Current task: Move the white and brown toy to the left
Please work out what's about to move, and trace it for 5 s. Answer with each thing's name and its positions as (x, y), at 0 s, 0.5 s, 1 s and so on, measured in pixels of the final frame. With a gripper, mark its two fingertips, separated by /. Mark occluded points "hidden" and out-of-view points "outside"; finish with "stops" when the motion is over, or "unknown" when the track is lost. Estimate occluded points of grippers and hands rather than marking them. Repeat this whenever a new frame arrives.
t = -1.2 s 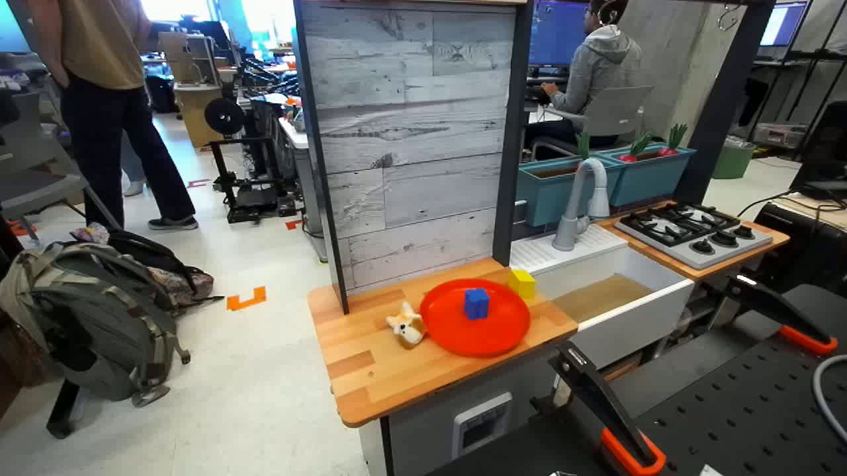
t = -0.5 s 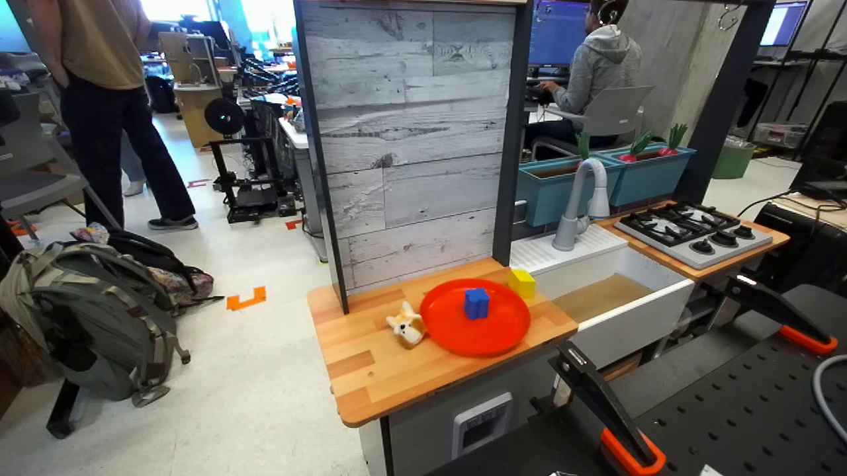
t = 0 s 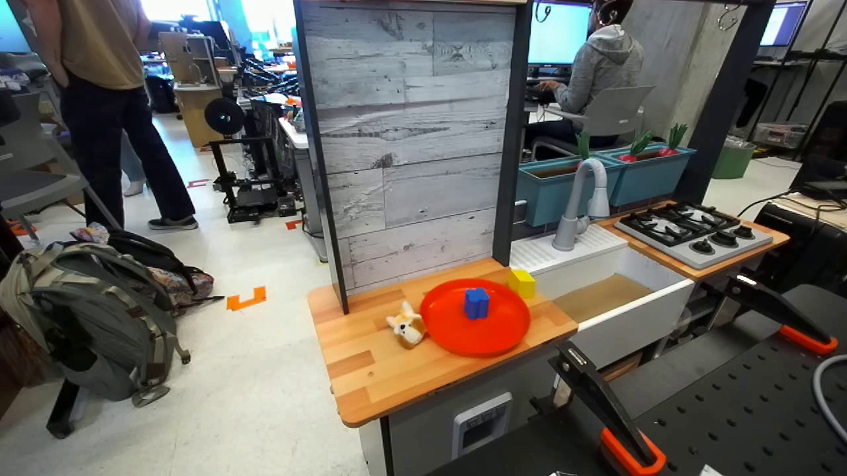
white and brown plush toy: (406, 327) (406, 327) (406, 327) (406, 327) (406, 327) (406, 327) (406, 327) (406, 327) (403, 326) (399, 325) (387, 322)
red round plate: (475, 317) (475, 317) (475, 317) (475, 317) (475, 317) (475, 317) (475, 317) (475, 317) (472, 328) (470, 340) (472, 345)
blue block: (476, 304) (476, 304) (476, 304) (476, 304) (476, 304) (476, 304) (476, 304) (476, 304) (452, 315) (432, 327) (447, 327)
gripper: outside outside (562, 148)/(472, 150) (509, 236)/(438, 234) (468, 271)/(404, 269) (469, 269)/(406, 267) (449, 286)/(387, 286) (434, 301)/(377, 302) (419, 325)/(380, 327) (402, 325)/(391, 326) (395, 322)/(387, 323)

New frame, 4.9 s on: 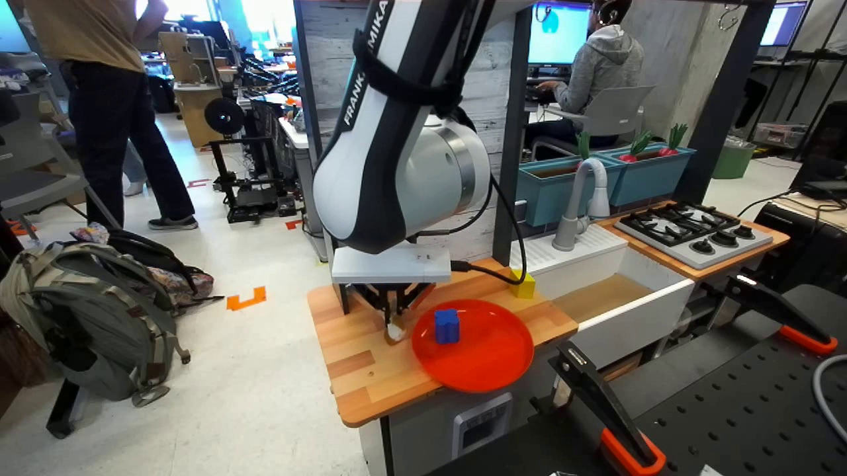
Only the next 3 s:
white and brown plush toy: (396, 323) (362, 321) (365, 340) (370, 360) (376, 379) (380, 375) (384, 370)
gripper: (398, 323)/(390, 324) (369, 319)/(360, 320) (337, 365)/(327, 368) (355, 377)/(345, 380) (379, 381)/(369, 384) (387, 368)/(373, 372) (403, 359)/(354, 371)

